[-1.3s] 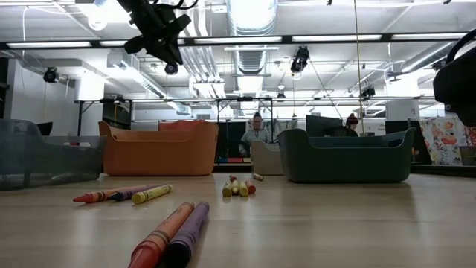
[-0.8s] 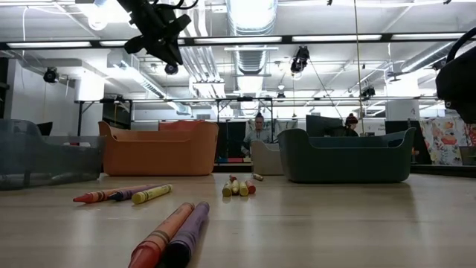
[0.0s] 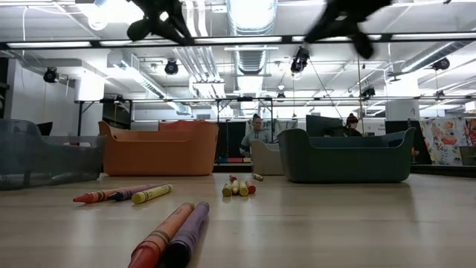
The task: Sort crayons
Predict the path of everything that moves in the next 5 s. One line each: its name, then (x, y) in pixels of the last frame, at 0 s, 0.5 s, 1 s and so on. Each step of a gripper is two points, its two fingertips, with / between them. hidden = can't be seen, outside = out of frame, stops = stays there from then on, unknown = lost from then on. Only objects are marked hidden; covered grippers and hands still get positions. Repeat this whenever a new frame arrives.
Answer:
blue-green crayon: (303, 49) (258, 69) (213, 88) (178, 104) hidden hidden hidden hidden hidden hidden hidden
robot's left gripper: (187, 43)/(191, 40) outside outside outside outside outside outside outside (201, 14)/(205, 9) (207, 106)/(212, 104) (225, 148)/(235, 145)
robot's right gripper: (306, 42)/(306, 43) (239, 52)/(239, 52) (192, 81)/(192, 81) (183, 91)/(183, 91) (184, 99)/(184, 99) (183, 99)/(185, 102) (186, 82)/(191, 87) (243, 42)/(247, 48) outside/(301, 1) (295, 0)/(299, 9) (292, 7)/(296, 15)

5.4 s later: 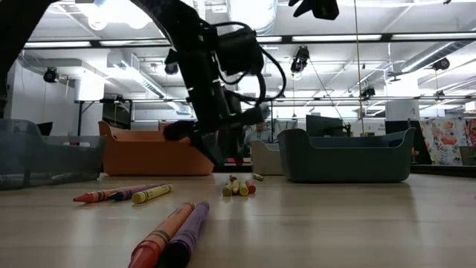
red-orange crayon: (233, 179) (228, 179) (217, 173) (209, 101) hidden hidden hidden hidden hidden (358, 98) hidden
robot's left gripper: (225, 168)/(239, 165) (221, 182)/(233, 181) (214, 181)/(215, 181) (212, 105)/(212, 105) outside outside outside outside outside outside outside
robot's right gripper: (292, 6)/(296, 15) (292, 7)/(296, 15) (292, 7)/(295, 15) (290, 7)/(292, 15) outside outside outside outside (309, 55)/(309, 55) (344, 105)/(344, 108) (283, 86)/(287, 91)

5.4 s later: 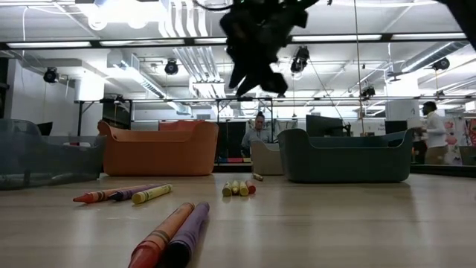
yellow crayon: (257, 177) (257, 177) (257, 177) (257, 177) (257, 177) (257, 177) (257, 177) (257, 177) (257, 177) (247, 177) (241, 176)
robot's left gripper: outside outside outside outside (215, 26)/(223, 18) (235, 116)/(247, 112) (264, 144)/(269, 144) (259, 153)/(263, 152) (250, 166)/(258, 166) (242, 180)/(251, 181) (241, 183)/(241, 183)
robot's right gripper: (236, 86)/(240, 92) (247, 135)/(250, 136) (247, 149)/(249, 148) (266, 127)/(267, 127) (278, 50)/(279, 50) (301, 9)/(302, 10) (311, 8)/(312, 10) (305, 16)/(306, 17) (300, 27)/(300, 28) stops

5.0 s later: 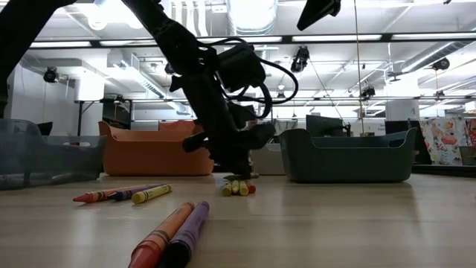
yellow crayon: (241, 176) (213, 122) (160, 105) hidden hidden hidden hidden hidden hidden hidden hidden
robot's left gripper: (241, 183)/(241, 183) (221, 103)/(221, 103) (157, 117)/(157, 117) (146, 132)/(149, 131) (165, 101)/(169, 100) (177, 56)/(180, 54) (176, 55)/(179, 53) (176, 52)/(179, 50) (175, 52)/(177, 49) (176, 52)/(179, 49) (179, 50)/(182, 47)
robot's right gripper: (300, 28)/(300, 29) (297, 27)/(298, 28) (278, 17)/(280, 19) (276, 18)/(278, 20) outside outside (466, 39)/(442, 48) outside/(445, 113) outside/(471, 178) outside/(448, 195) outside

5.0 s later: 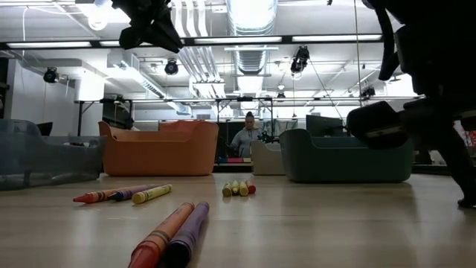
purple crayon: (470, 203) hidden hidden hidden hidden hidden hidden hidden hidden (60, 80) (31, 104)
robot's left gripper: (179, 50)/(182, 47) (201, 12)/(203, 7) outside outside outside outside outside outside outside (47, 97)/(47, 97) (32, 116)/(35, 117)
robot's right gripper: outside (327, 114)/(327, 114) outside outside outside outside outside outside outside outside/(233, 8) outside/(233, 6)

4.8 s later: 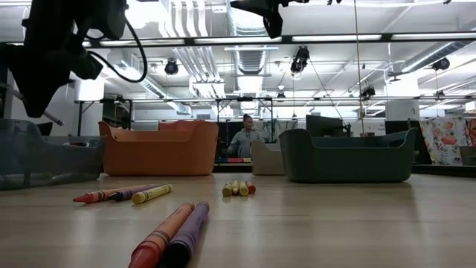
yellow crayon: (152, 194) (152, 194) (152, 194) (152, 194) (152, 194) (152, 194) (152, 194) (152, 194) (152, 194) (170, 194) (200, 194)
robot's left gripper: (33, 116)/(33, 116) (47, 107)/(52, 107) (142, 16)/(145, 12) outside (148, 18)/(150, 12) (158, 60)/(159, 56) (121, 143)/(121, 140) (117, 152)/(117, 147) (121, 174)/(122, 171) (116, 195)/(121, 193) (113, 197)/(114, 197)
robot's right gripper: outside/(232, 5) (235, 2)/(238, 18) (242, 3)/(246, 18) (271, 17)/(281, 34) outside/(429, 15) outside/(463, 7) (418, 6)/(436, 23) (411, 10)/(428, 26) (399, 17)/(416, 32) (399, 17)/(416, 33) (397, 19)/(411, 35)

